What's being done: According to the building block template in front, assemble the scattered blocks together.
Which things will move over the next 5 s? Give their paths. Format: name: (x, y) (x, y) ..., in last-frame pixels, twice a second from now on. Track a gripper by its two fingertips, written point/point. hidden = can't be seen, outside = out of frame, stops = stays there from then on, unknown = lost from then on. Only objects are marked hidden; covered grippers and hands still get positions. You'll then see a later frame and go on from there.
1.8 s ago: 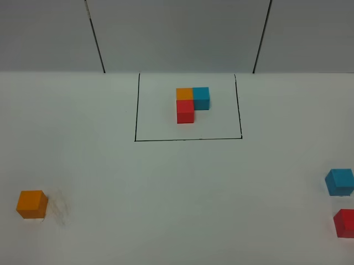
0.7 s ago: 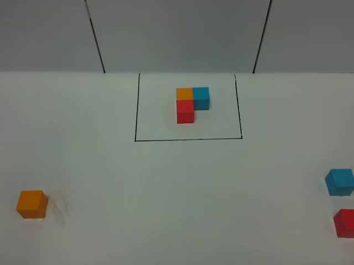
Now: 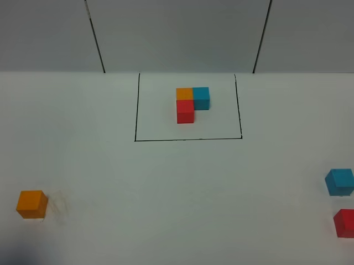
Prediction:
left gripper: outside outside (6, 191)/(0, 190) (19, 179)/(2, 179) (31, 190)/(8, 189) (41, 199)/(11, 196) (42, 196)/(6, 196) (44, 195)/(2, 197) (50, 200)/(6, 202) (53, 205)/(9, 207) (47, 207)/(14, 207)

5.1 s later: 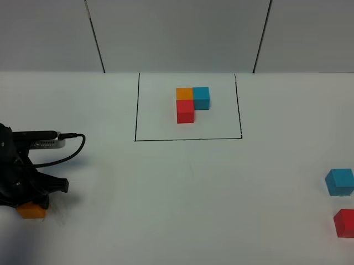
orange cube: (32, 204) (33, 189) (82, 153) (110, 156) (138, 159) (166, 162) (170, 167) (172, 173) stops
left gripper: (45, 208)/(14, 206) (46, 193)/(16, 186) (88, 157)/(69, 152) (115, 162)/(102, 153) (142, 168)/(135, 153) (169, 173)/(168, 153) (173, 178)/(172, 159) (174, 185)/(173, 165) stops

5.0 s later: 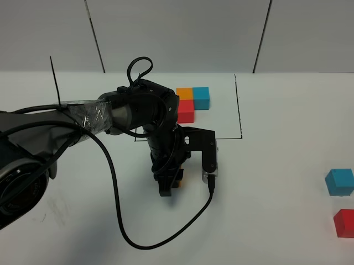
left gripper: (175, 186)/(175, 163) (178, 179)/(178, 157) (191, 123)/(177, 118) (158, 46)/(138, 45) outside outside outside outside outside outside outside

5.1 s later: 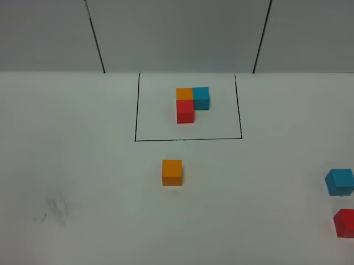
right gripper: outside outside outside outside outside outside outside (348, 154)/(353, 154) (339, 163)/(353, 163) (330, 172)/(353, 172) (322, 181)/(353, 180)

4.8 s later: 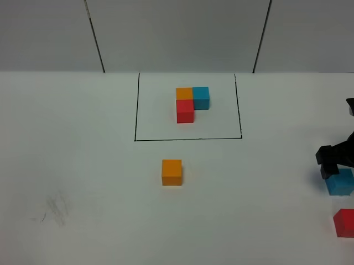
blue cube: (340, 182) (340, 182) (340, 182) (340, 178) (341, 173) (314, 159) (276, 155) (240, 153) (218, 155) (203, 159) (197, 162)
right gripper: (325, 177)/(353, 176) (318, 185)/(353, 184) (321, 186)/(353, 185) (326, 182)/(353, 179) (330, 177)/(353, 173) (305, 164)/(325, 160) (273, 164)/(280, 149) (238, 163)/(239, 145) (216, 165)/(216, 146) (202, 170)/(202, 150) (195, 173)/(195, 153)

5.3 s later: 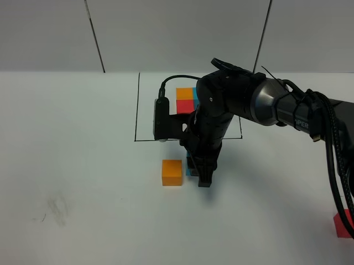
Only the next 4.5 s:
orange cube: (172, 173) (172, 173) (173, 172) (173, 172) (174, 172) (176, 173) (179, 173) stops
blue cube: (196, 163) (195, 166) (194, 165) (194, 168) (194, 172) (196, 172) (199, 173) stops
right gripper: (195, 174)/(195, 155) (194, 177)/(194, 157) (192, 176)/(192, 156) (192, 179)/(192, 160) (193, 182)/(193, 162) (195, 183)/(194, 164) (198, 184)/(196, 164) (200, 180)/(196, 161) (205, 170)/(198, 155) (211, 161)/(200, 148)

